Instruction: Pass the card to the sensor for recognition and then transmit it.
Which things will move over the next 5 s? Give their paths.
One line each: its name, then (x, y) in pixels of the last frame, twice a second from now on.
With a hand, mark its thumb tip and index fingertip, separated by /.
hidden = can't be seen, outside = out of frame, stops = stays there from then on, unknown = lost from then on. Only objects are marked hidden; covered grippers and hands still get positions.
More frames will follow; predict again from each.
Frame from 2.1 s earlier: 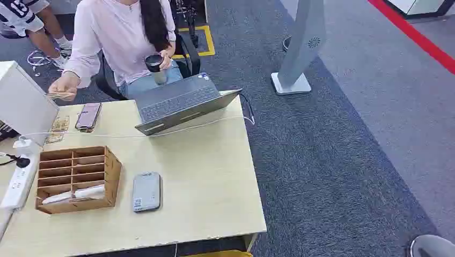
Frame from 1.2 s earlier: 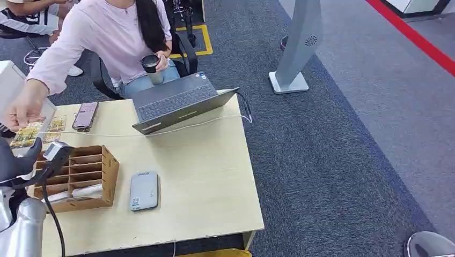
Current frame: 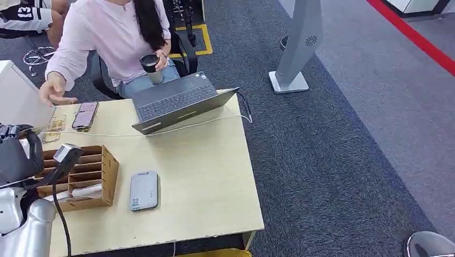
yellow printed card: (33, 130) (44, 132) (111, 144) (128, 155) (116, 146) (100, 133) (83, 119) (56, 95) (88, 102) (116, 121) (117, 127)
five-fingered robot hand: (31, 133)/(30, 127) (43, 135)/(43, 130) (112, 146)/(113, 140) (128, 156)/(129, 150) (116, 148)/(117, 142) (101, 135)/(102, 129) (85, 122)/(86, 116) (57, 108)/(46, 89) (63, 121)/(37, 86) (89, 177)/(66, 136) (103, 222)/(88, 180)
human hand on the left: (50, 104)/(74, 100) (79, 102)/(75, 109) (79, 105)/(74, 111) (75, 113)/(70, 119) (69, 113)/(65, 117) (63, 111)/(60, 112) (57, 109)/(55, 107) (46, 85)/(54, 99) (87, 99)/(84, 105) (86, 111)/(81, 114) (59, 111)/(54, 112)

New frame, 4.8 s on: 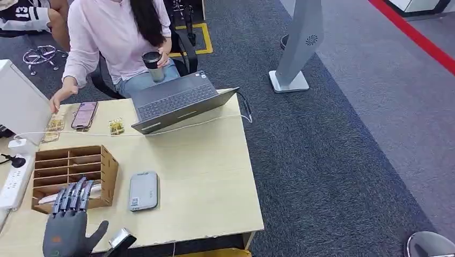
brownish printed card: (81, 199) (81, 199) (81, 199) (81, 199) (81, 199) (81, 199) (81, 199) (81, 199) (82, 198) (84, 196) (78, 183)
five-fingered robot hand: (105, 223)/(91, 182) (98, 219)/(84, 178) (92, 216)/(77, 175) (85, 217)/(69, 175) (80, 218)/(64, 176) (81, 215)/(65, 174) (81, 211)/(66, 173) (77, 206)/(70, 183) (75, 201)/(72, 188) (74, 196)/(74, 187) (67, 182)/(68, 175)
human hand on the left: (58, 110)/(53, 111) (62, 112)/(56, 113) (66, 113)/(59, 115) (66, 114)/(60, 116) (66, 115)/(60, 116) (64, 115)/(58, 116) (63, 116)/(57, 116) (64, 116)/(57, 116) (65, 116)/(58, 116) (65, 116)/(58, 116) (62, 115)/(56, 117)

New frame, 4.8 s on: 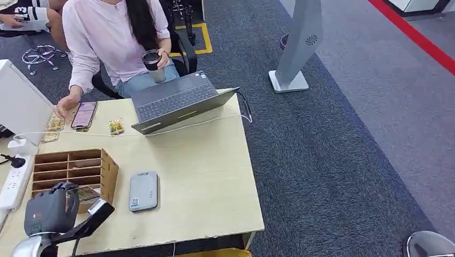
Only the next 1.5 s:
brownish printed card: (85, 195) (68, 165) (52, 135) (38, 111)
five-fingered robot hand: (73, 193)/(75, 187) (56, 164)/(57, 157) (40, 136)/(39, 128) (26, 113)/(25, 104)
human hand on the left: (65, 116)/(58, 116) (56, 112)/(53, 117) (47, 108)/(48, 117) (40, 104)/(44, 118)

